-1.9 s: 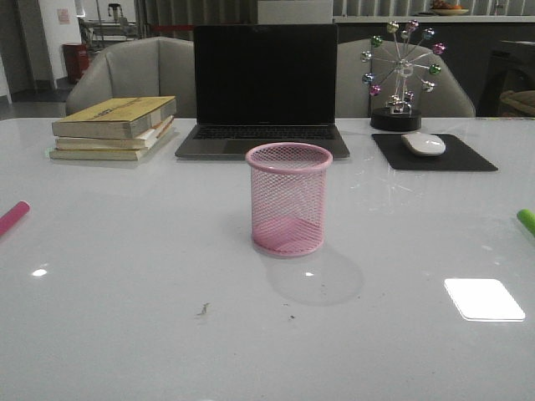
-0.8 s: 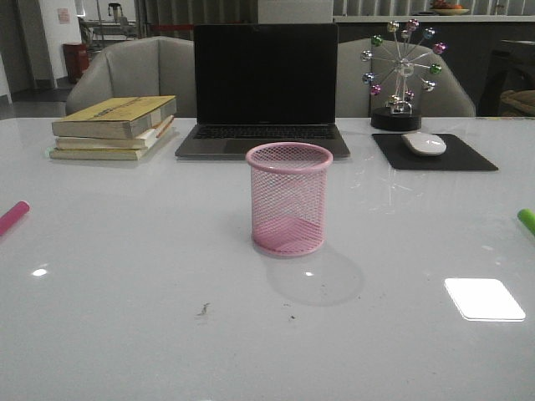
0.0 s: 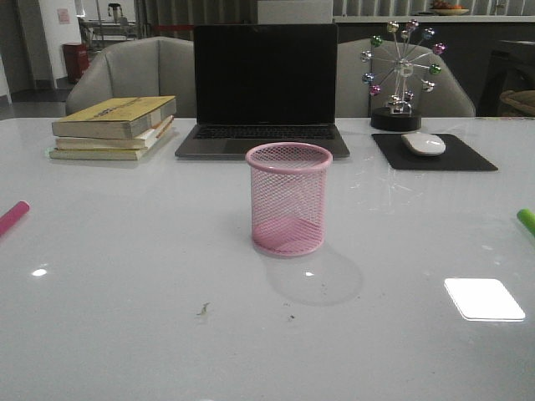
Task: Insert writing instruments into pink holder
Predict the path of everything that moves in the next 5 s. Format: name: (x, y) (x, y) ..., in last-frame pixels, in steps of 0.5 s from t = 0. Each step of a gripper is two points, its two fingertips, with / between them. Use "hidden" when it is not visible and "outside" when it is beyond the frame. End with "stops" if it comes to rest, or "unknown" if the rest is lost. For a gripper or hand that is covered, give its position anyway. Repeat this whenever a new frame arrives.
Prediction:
green marker: (528, 221) (528, 221) (529, 222) (530, 223) (522, 209) (473, 125) (380, 57) (309, 119) (286, 182) stops
robot's right gripper: outside outside outside outside outside (526, 196)/outside outside (275, 76)/(299, 74) (271, 112)/(311, 107) (427, 72)/(472, 60) outside

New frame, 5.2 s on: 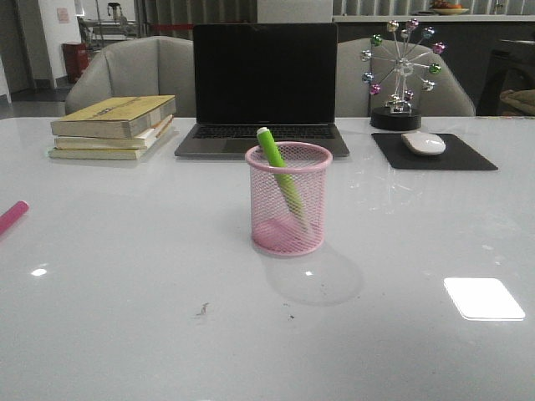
pink marker: (11, 218) (11, 218) (25, 195) (64, 132) (102, 69) (182, 69) (295, 116) (295, 179) (296, 185) stops
robot's left gripper: outside outside/(25, 201) (6, 220)/(40, 219) (8, 224)/(25, 224) (56, 92)/(72, 92) outside (313, 70)/(331, 68) (313, 99)/(357, 99) outside outside outside

